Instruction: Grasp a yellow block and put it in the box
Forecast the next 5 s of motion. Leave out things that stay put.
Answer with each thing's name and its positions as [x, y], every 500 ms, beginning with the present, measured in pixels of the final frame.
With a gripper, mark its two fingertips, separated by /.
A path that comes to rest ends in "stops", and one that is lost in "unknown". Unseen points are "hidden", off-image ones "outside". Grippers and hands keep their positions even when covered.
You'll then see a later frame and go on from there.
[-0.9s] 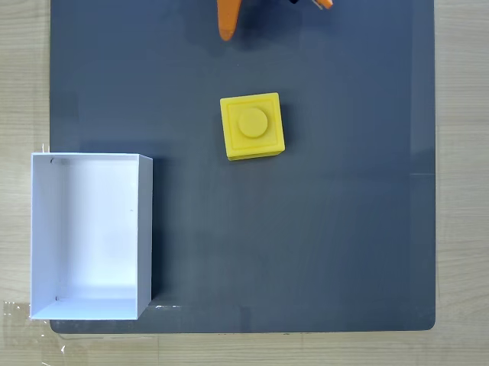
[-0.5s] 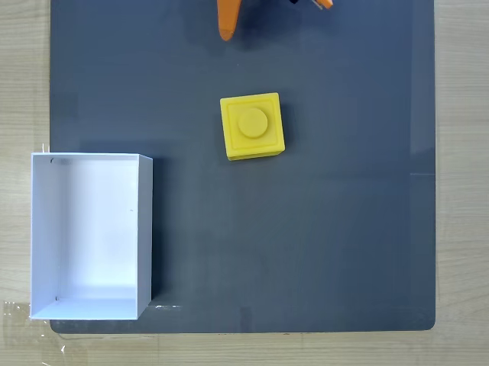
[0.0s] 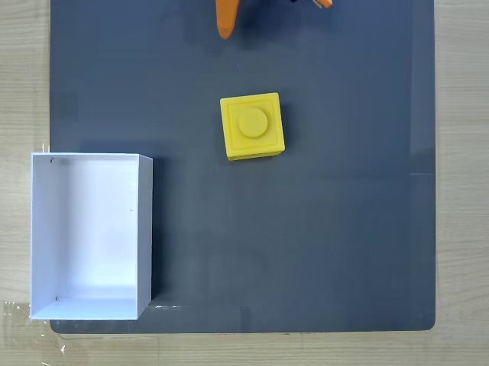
yellow block: [253, 127] [253, 127] [253, 127] [253, 127] [237, 157] [221, 188] [206, 218] [152, 229] [98, 240] [72, 251] [82, 255]
gripper: [237, 37]/[236, 34] [227, 51]/[227, 48] [248, 40]/outside [252, 79]/[225, 5] [259, 95]/[233, 29] [261, 101]/[245, 63] [226, 182]/[221, 137] [90, 240]/[110, 198] [93, 250]/[109, 210] [91, 226]/[104, 189] [101, 222]/[114, 161]

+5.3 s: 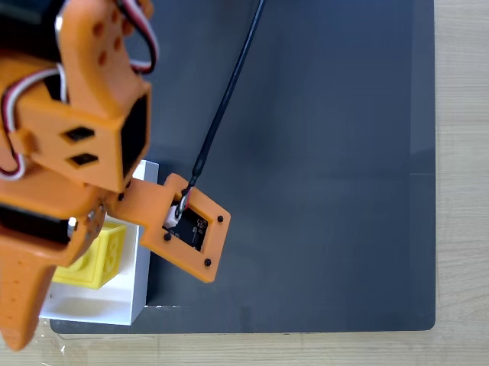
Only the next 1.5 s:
gripper: [87, 242]/[110, 174] [165, 95]/[167, 92] [234, 36]/[234, 35] [238, 38]/[238, 37]

